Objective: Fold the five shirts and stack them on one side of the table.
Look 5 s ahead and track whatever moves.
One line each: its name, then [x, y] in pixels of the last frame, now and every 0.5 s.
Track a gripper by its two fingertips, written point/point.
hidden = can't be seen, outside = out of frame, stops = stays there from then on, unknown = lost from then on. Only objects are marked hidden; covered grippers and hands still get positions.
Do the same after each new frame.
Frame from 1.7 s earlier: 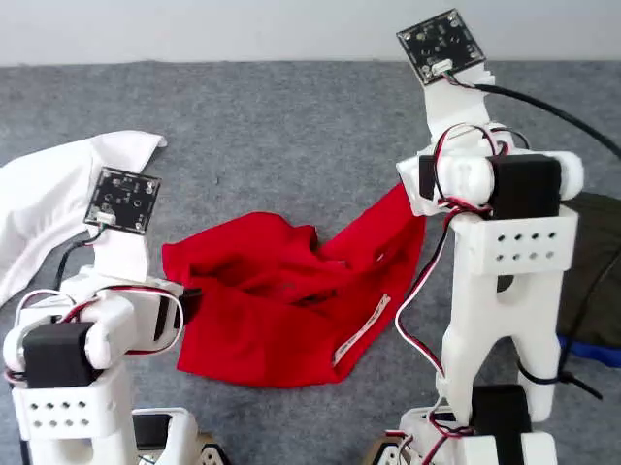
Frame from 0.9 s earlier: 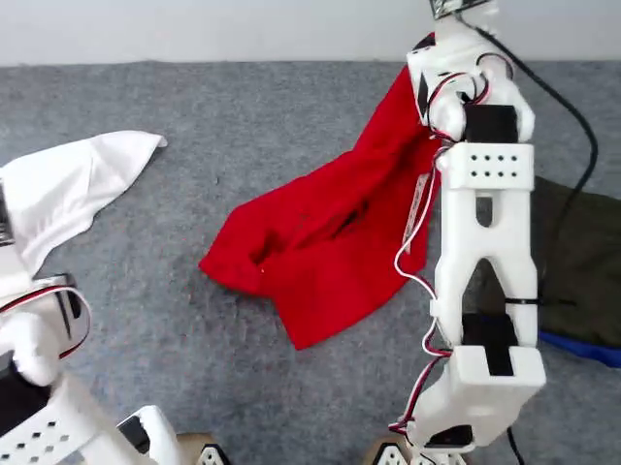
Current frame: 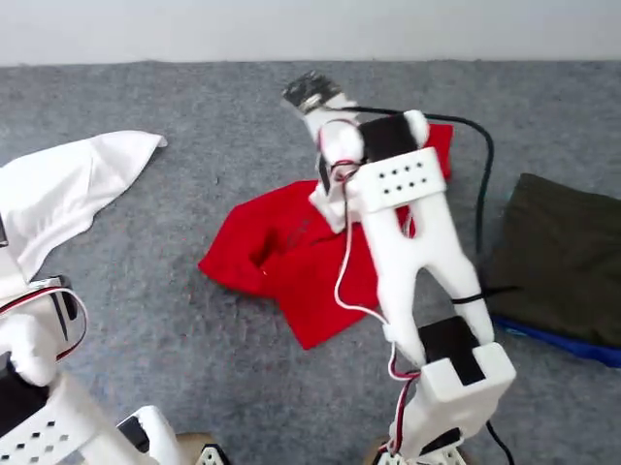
red T-shirt: [338, 236] [338, 236] [338, 236] [338, 236] [339, 234] [345, 239] [351, 246] [354, 250] stops
left gripper: [82, 317]/[78, 304] [80, 313]/[76, 301] [80, 312]/[76, 299] [80, 312]/[76, 299] [111, 298]/[108, 282] [180, 265]/[177, 251] [255, 238]/[247, 226] [282, 245]/[262, 231] [241, 295]/[213, 279] [230, 297]/[212, 283] [283, 279]/[246, 261]
right gripper: [342, 225]/[366, 211] [314, 313]/[336, 294] [300, 352]/[319, 333] [306, 350]/[316, 340] [348, 315]/[354, 311] [407, 318]/[413, 313] [429, 337]/[435, 332] [435, 338]/[441, 333] [451, 331]/[457, 327] [456, 328]/[462, 324] [447, 333]/[453, 329]

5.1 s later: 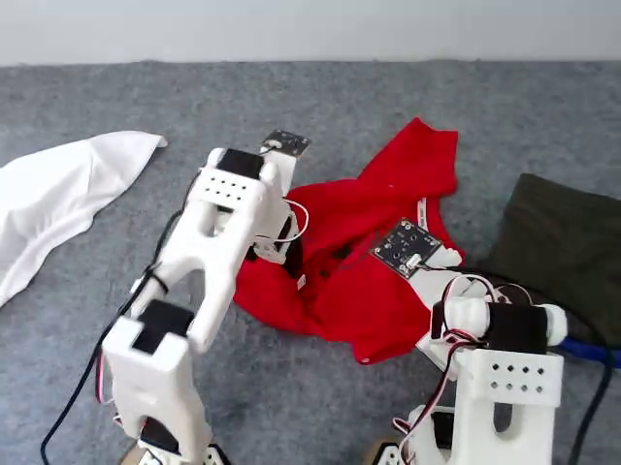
red T-shirt: [355, 254] [352, 253] [345, 255] [343, 260] [343, 262] [343, 260] [342, 258] [342, 257] [323, 266] [312, 271] [311, 271]
left gripper: [295, 278]/[252, 259] [250, 277]/[244, 272] [208, 319]/[204, 314] [197, 327]/[193, 312] [216, 293]/[206, 277] [214, 292]/[205, 281] [206, 303]/[198, 295] [197, 313]/[192, 309] [166, 327]/[162, 322] [144, 335]/[141, 330] [135, 336]/[132, 330]
right gripper: [445, 333]/[451, 329] [445, 333]/[451, 329] [467, 319]/[473, 315] [477, 315]/[483, 311] [478, 315]/[484, 311] [478, 315]/[484, 311] [478, 315]/[484, 311] [478, 315]/[484, 311] [460, 314]/[473, 306] [438, 323]/[456, 310] [411, 344]/[432, 328]

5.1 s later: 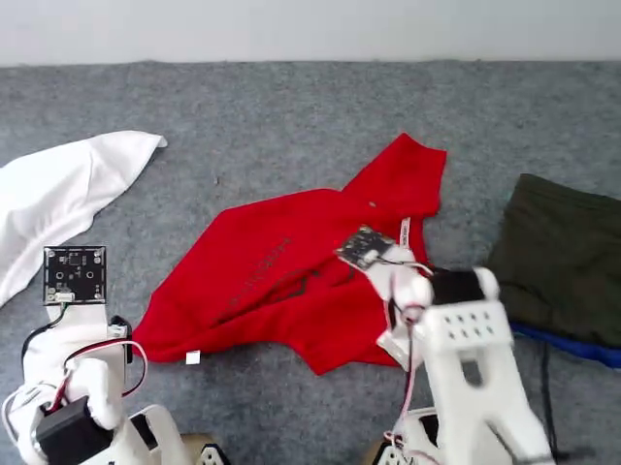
left gripper: [133, 336]/[130, 330] [133, 336]/[130, 330] [133, 336]/[130, 330] [133, 336]/[130, 330] [133, 336]/[130, 330] [135, 336]/[133, 330] [149, 333]/[146, 326] [164, 334]/[159, 319] [171, 339]/[148, 318] [187, 350]/[157, 328] [193, 349]/[173, 335]
right gripper: [406, 349]/[427, 331] [380, 334]/[408, 319] [367, 340]/[398, 324] [374, 342]/[392, 332] [382, 343]/[388, 338] [392, 336]/[398, 331] [420, 322]/[426, 318] [435, 338]/[440, 333] [444, 340]/[449, 336] stops

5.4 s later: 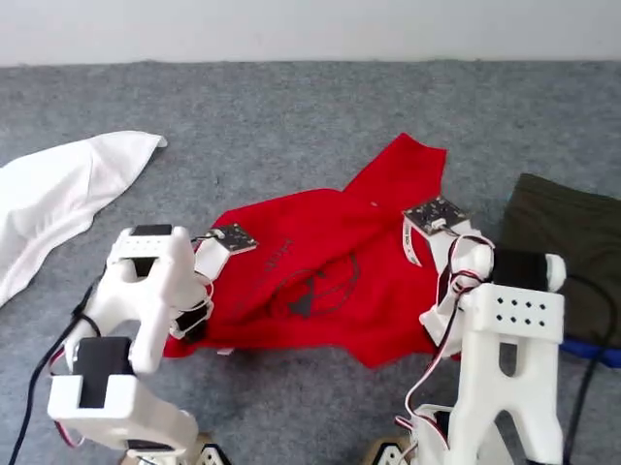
red T-shirt: [318, 268] [344, 229] [347, 203] [339, 230] [331, 257] [322, 278] [309, 273] [303, 268] [305, 266] [306, 264] [308, 270]
left gripper: [191, 342]/[185, 338] [191, 240]/[187, 235] [131, 145]/[126, 142] [87, 180]/[81, 178] [43, 214]/[36, 214] [21, 236]/[14, 235] [89, 204]/[83, 202] [133, 187]/[128, 183] [146, 194]/[141, 190] [159, 202]/[154, 198] [170, 237]/[164, 233]
right gripper: [444, 349]/[450, 344] [472, 264]/[477, 259] [539, 163]/[553, 156] [566, 186]/[577, 180] [593, 209]/[601, 204] [596, 215]/[601, 211] [498, 154]/[505, 151] [445, 127]/[453, 124] [438, 150]/[445, 146] [431, 172]/[437, 168] [428, 229]/[434, 225]

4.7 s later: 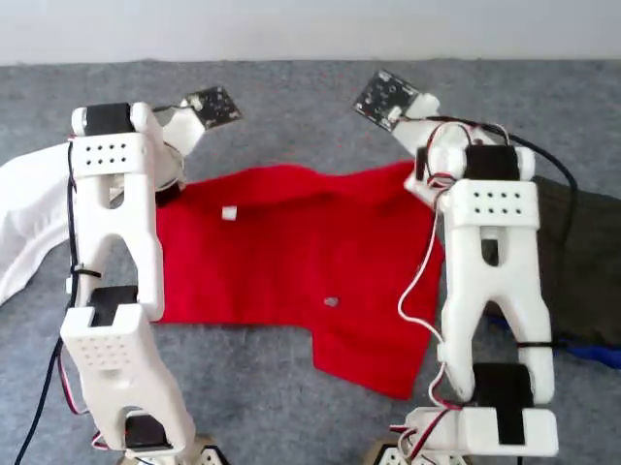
red T-shirt: [307, 264] [308, 275] [307, 282] stops
left gripper: [164, 204]/[159, 201] [173, 258]/[168, 254] [160, 283]/[149, 275] [149, 287]/[119, 267] [143, 237]/[117, 226] [160, 237]/[145, 229] [158, 227]/[151, 222] [139, 221]/[132, 215] [116, 217]/[107, 211] [131, 208]/[121, 202] [145, 198]/[136, 193]
right gripper: [428, 181]/[434, 176] [429, 261]/[435, 257] [425, 326]/[434, 319] [422, 330]/[443, 316] [422, 268]/[444, 254] [412, 244]/[432, 232] [414, 228]/[430, 219] [386, 281]/[402, 270] [349, 352]/[367, 337] [355, 339]/[371, 327] [362, 327]/[376, 316]

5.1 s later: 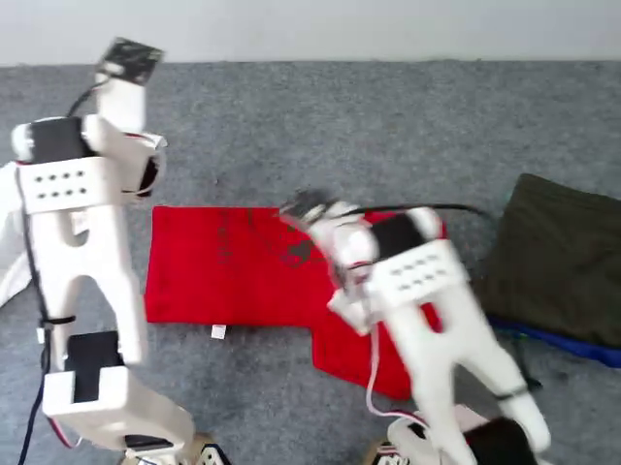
red T-shirt: [308, 283] [308, 283] [308, 283] [308, 283] [305, 277] [300, 267] stops
left gripper: [147, 197]/[139, 191] [227, 267]/[222, 254] [306, 336]/[306, 317] [369, 389]/[372, 369] [377, 358]/[378, 352] [383, 309]/[381, 303] [367, 279]/[362, 269] [354, 271]/[344, 253] [330, 285]/[317, 259] [320, 288]/[305, 262] [263, 264]/[230, 249]

